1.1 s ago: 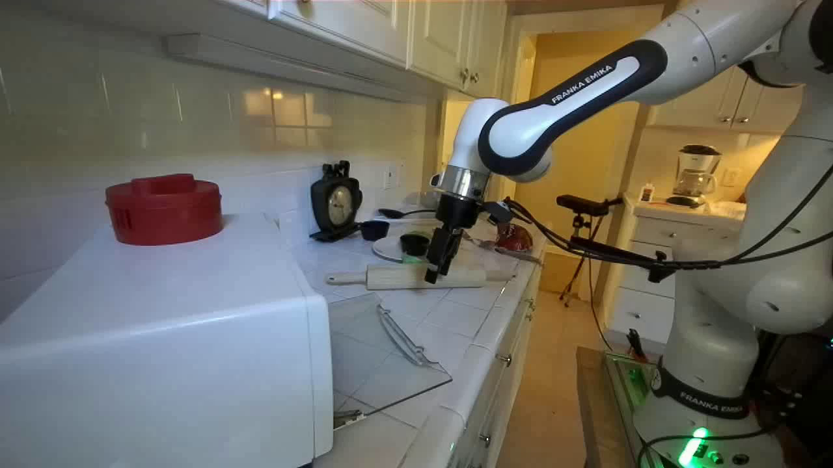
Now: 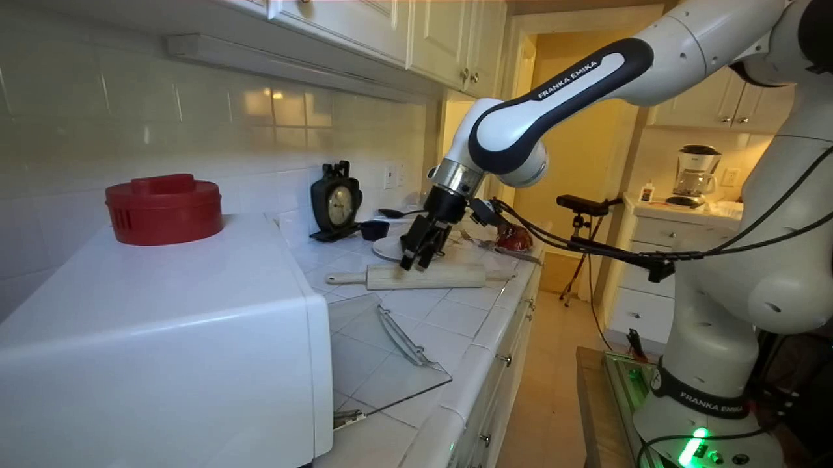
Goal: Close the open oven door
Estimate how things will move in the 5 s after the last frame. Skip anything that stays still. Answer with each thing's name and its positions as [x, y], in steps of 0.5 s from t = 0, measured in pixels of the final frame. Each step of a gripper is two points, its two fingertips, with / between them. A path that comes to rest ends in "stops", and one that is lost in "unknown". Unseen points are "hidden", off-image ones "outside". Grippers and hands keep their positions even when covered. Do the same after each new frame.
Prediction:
gripper: [422, 267]/[405, 269] [411, 288]/[393, 289] [396, 294]/[379, 291] [391, 293]/[373, 287] [386, 293]/[368, 288] [377, 294]/[359, 288] [376, 283]/[360, 273] [366, 243]/[357, 226] [366, 235]/[357, 216] [384, 260]/[372, 244] [393, 273]/[379, 259]

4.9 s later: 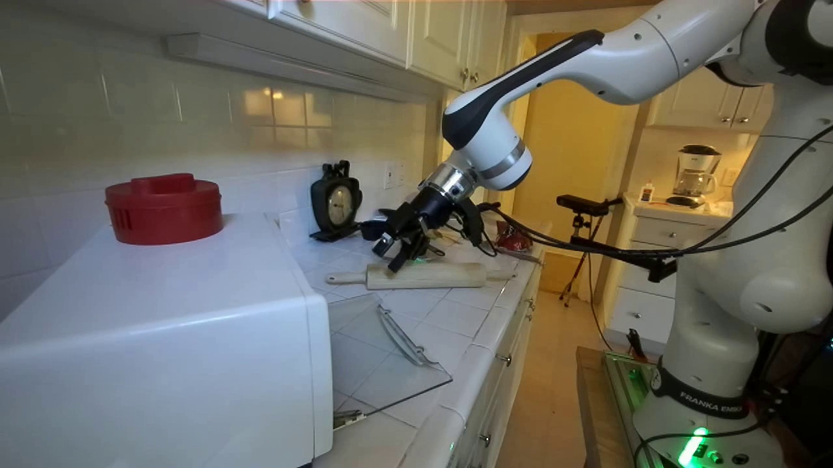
glass oven door with white handle: [367, 350] [367, 350] [367, 350] [367, 350] [367, 350] [367, 350] [367, 348] [358, 331] [325, 305] [307, 299] [305, 299]
gripper: [392, 271]/[378, 256] [395, 285]/[381, 271] [393, 297]/[378, 283] [383, 302]/[367, 289] [375, 300]/[359, 287] [364, 298]/[347, 284] [356, 300]/[338, 285] [352, 283]/[336, 265] [347, 250]/[337, 224] [335, 226]/[327, 196] [380, 241]/[368, 234]

